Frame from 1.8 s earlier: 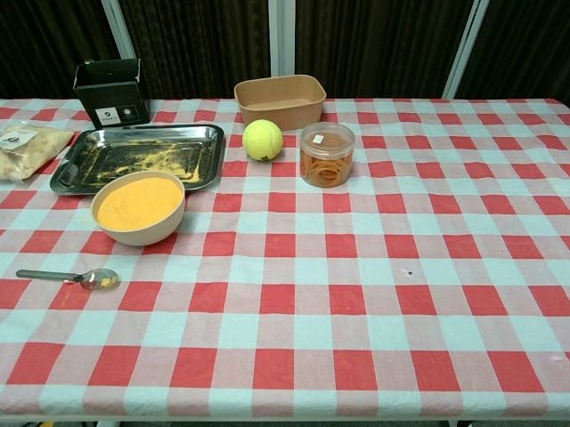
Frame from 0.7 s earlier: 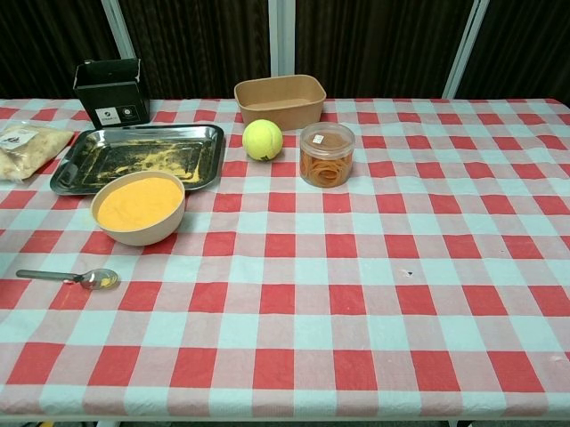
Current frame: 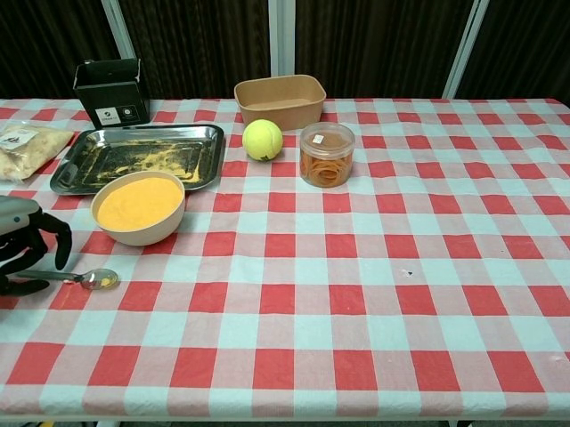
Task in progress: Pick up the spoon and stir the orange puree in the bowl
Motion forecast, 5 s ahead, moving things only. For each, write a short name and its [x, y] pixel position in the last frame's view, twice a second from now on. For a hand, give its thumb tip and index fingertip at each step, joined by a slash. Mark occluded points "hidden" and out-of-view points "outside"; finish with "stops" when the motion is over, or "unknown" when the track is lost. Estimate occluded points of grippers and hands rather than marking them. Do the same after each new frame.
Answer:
metal spoon: [69, 278] [68, 277] [55, 245] [59, 191] [101, 195] [110, 198] [108, 198] [107, 197] [105, 196] [100, 186] [119, 162]
left robot hand: [47, 284]/[60, 267] [53, 281]/[61, 269] [43, 248]/[49, 237] [45, 193]/[52, 183] [85, 197]/[92, 187] [83, 189]/[103, 175] [82, 195]/[94, 184] [81, 200]/[87, 191] [82, 198]/[86, 189] [77, 181]/[82, 171] [95, 145]/[104, 136]

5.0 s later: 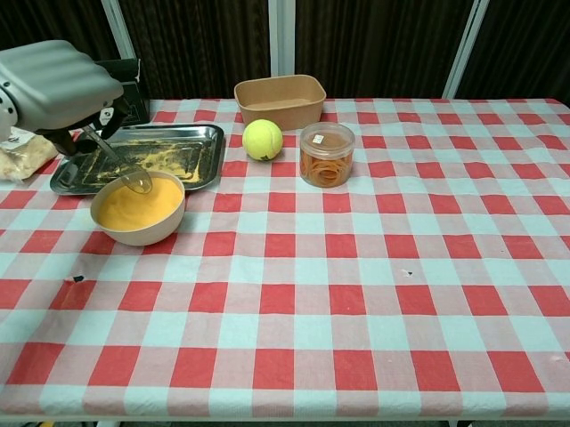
metal spoon: [119, 162] [126, 172] [135, 191] [128, 190] [121, 179] [122, 180] [127, 191] [118, 181] [110, 181] [116, 166] [123, 186]
left robot hand: [95, 145]/[104, 136] [103, 158]/[114, 148] [116, 180]/[125, 170] [106, 181]/[115, 172] [98, 166]/[106, 157] [99, 166]/[108, 157] [109, 183]/[117, 174] [94, 172]/[99, 163] [85, 173]/[92, 164] [91, 147]/[100, 137] [100, 169]/[112, 158]

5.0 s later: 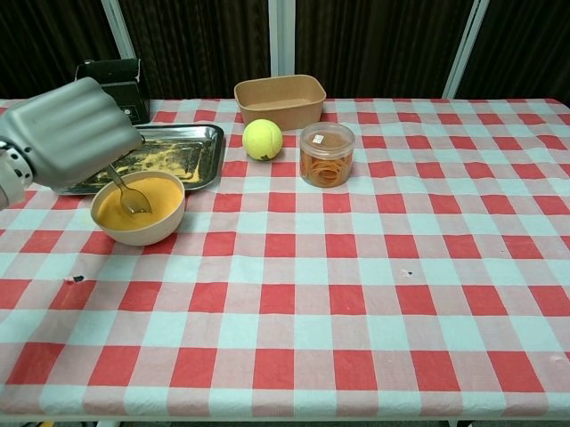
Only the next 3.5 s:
metal spoon: [123, 186] [106, 149] [112, 173] [110, 151] [121, 133] [114, 135] [109, 136] hidden
left robot hand: [100, 169]/[112, 158] [77, 133]/[89, 122] [91, 158]/[103, 148] [81, 135]/[94, 125] [99, 124]/[102, 113] [100, 133]/[100, 121] [102, 141]/[99, 128] outside

